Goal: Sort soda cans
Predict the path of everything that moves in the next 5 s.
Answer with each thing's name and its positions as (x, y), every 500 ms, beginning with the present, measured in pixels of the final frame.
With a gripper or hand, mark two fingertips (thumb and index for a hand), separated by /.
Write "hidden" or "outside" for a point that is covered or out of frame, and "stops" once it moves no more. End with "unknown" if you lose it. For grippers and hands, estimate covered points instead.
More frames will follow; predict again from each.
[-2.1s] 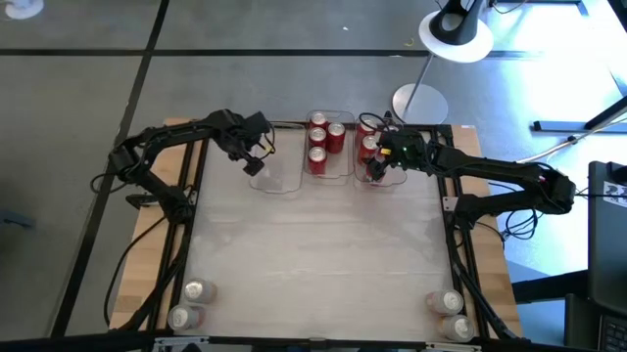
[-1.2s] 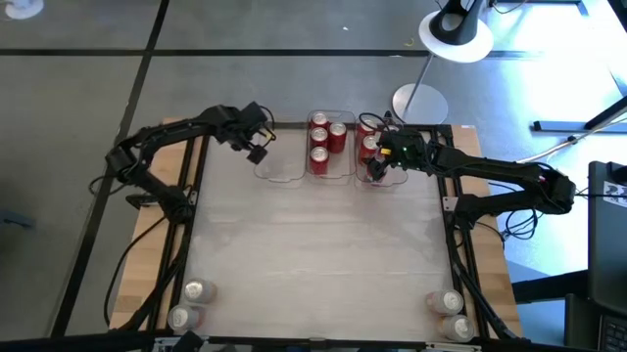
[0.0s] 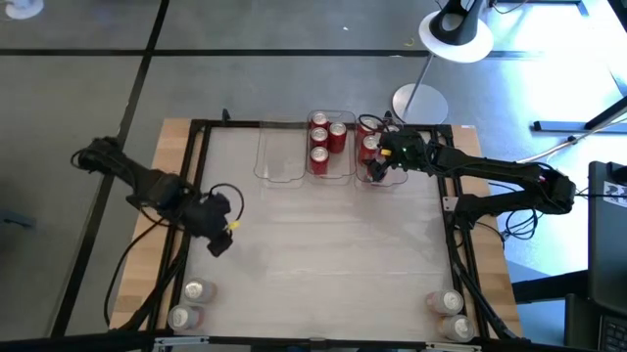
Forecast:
silver and orange can: (200, 290) (200, 290) hidden hidden hidden hidden (240, 230) (273, 193) (292, 175) (296, 167) (292, 161)
robot's left gripper: (214, 230)/(228, 247) (192, 263)/(212, 278) (190, 277)/(209, 294) (184, 281)/(203, 298) (188, 288)/(206, 306) (193, 280)/(205, 295) (228, 225)/(238, 242) (265, 183)/(272, 200) (287, 163)/(292, 180) (285, 152)/(290, 170) (282, 150)/(287, 167)
robot's right gripper: (363, 160)/(378, 147) (363, 160)/(377, 146) (363, 160)/(377, 146) (363, 160)/(377, 146) (363, 160)/(377, 146) (363, 160)/(377, 146) (356, 162)/(368, 147) (343, 179)/(344, 163) (319, 170)/(319, 169) (303, 164)/(303, 163) (299, 164)/(299, 164)

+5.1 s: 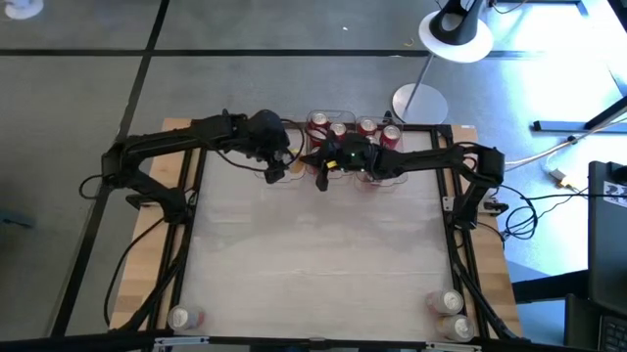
silver and orange can: (291, 159) (286, 146) (281, 132) (278, 125) (277, 128) stops
human hand: outside outside outside outside outside (225, 324)/(214, 309) (218, 342)/(208, 333) outside outside outside outside
robot's left gripper: (283, 149)/(289, 166) (277, 119)/(287, 134) (264, 118)/(275, 130) (266, 123)/(276, 135) (267, 125)/(276, 138) (264, 119)/(275, 135) (266, 109)/(277, 127) (262, 132)/(273, 153) (245, 189)/(254, 213) (208, 246)/(216, 273) (190, 285)/(203, 307)
robot's right gripper: (299, 163)/(299, 163) (311, 146)/(311, 146) (314, 140)/(314, 140) (314, 143)/(314, 143) (315, 144)/(315, 144) (316, 146)/(316, 146) (316, 146)/(316, 146) (317, 148)/(317, 148) (307, 169)/(307, 169) (306, 179)/(306, 179) (306, 179)/(306, 179)

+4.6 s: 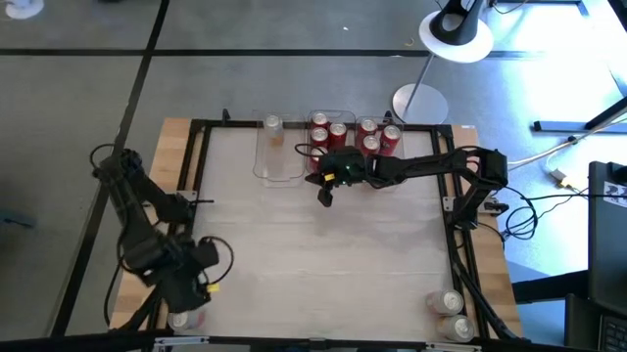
silver and pink can: (186, 317) hidden hidden hidden hidden (244, 227) (273, 203) (277, 192) (276, 172) (280, 140) (290, 130)
robot's left gripper: (200, 260)/(209, 286) (190, 295)/(203, 315) (177, 305)/(192, 324) (178, 308)/(190, 327) (193, 278)/(203, 296) (230, 211)/(238, 229) (265, 189)/(270, 208) (278, 178)/(284, 197) (278, 155)/(287, 173) (281, 126)/(293, 141) (293, 122)/(304, 134)
robot's right gripper: (306, 179)/(306, 179) (306, 179)/(306, 179) (306, 179)/(306, 179) (306, 179)/(306, 179) (305, 179)/(305, 179) (296, 180)/(296, 180) (293, 189)/(293, 189) (292, 192)/(292, 192) (299, 182)/(299, 181) (312, 178)/(312, 178) (310, 182)/(310, 182)

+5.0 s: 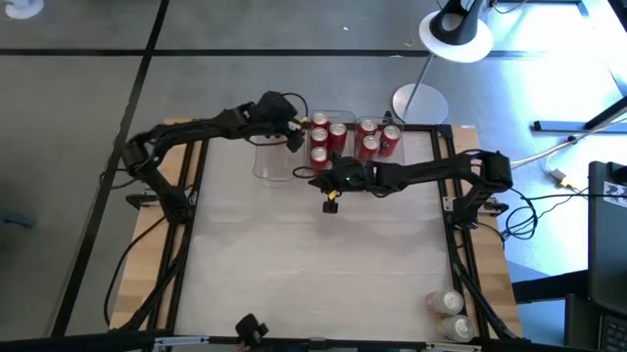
robot's left gripper: (293, 121)/(303, 133) (295, 125)/(306, 136) (290, 122)/(302, 136) (285, 102)/(298, 119) (284, 135)/(294, 155) (283, 142)/(294, 162) (284, 147)/(294, 168) stops
robot's right gripper: (310, 182)/(310, 182) (310, 177)/(310, 177) (310, 179)/(310, 179) (310, 177)/(310, 177) (329, 182)/(330, 174) (391, 222)/(400, 198) (418, 240)/(428, 216) (437, 276)/(458, 259) (437, 295)/(460, 278) (437, 304)/(459, 287) (438, 312)/(460, 295)

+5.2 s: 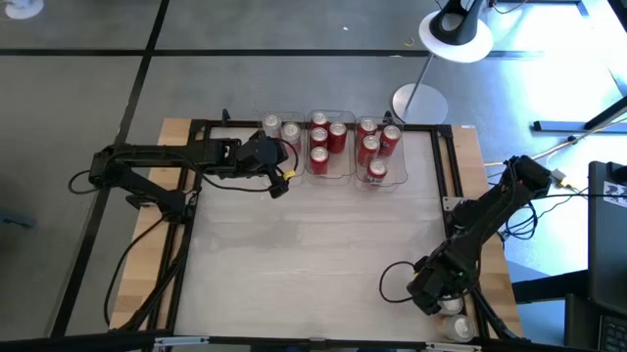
silver and coral can: (445, 302) (438, 296) (388, 255) (336, 217) (318, 203) (316, 200) (315, 186) (305, 161) (296, 152) (294, 154) (293, 157)
robot's left gripper: (285, 151)/(294, 173) (285, 151)/(294, 173) (286, 164)/(293, 187) (293, 173)/(299, 196) (296, 178)/(299, 190) (296, 195)/(296, 197) (297, 196)/(297, 196) (272, 176)/(272, 176) stops
robot's right gripper: (438, 312)/(459, 296) (442, 309)/(455, 296) (396, 277)/(406, 263) (341, 223)/(347, 207) (328, 217)/(333, 201) (318, 210)/(323, 191) (308, 188)/(314, 170) (298, 159)/(305, 145) (288, 144)/(295, 132) (287, 156)/(294, 145) (286, 159)/(293, 148)

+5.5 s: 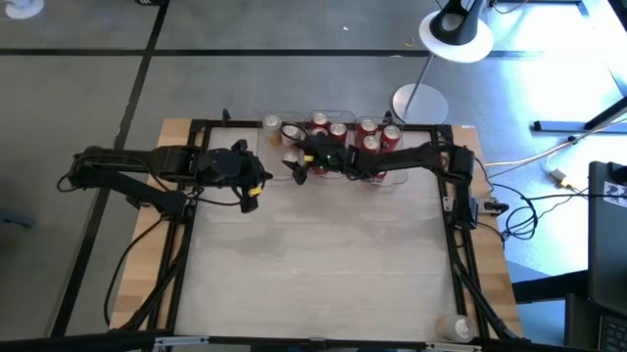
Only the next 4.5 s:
robot's right gripper: (283, 159)/(295, 144) (327, 170)/(335, 151) (370, 216)/(377, 197) (383, 236)/(390, 217) (398, 261)/(408, 243) (445, 310)/(459, 290) (457, 338)/(470, 316) (455, 336)/(470, 315) (452, 334)/(468, 313) (460, 343)/(474, 322)

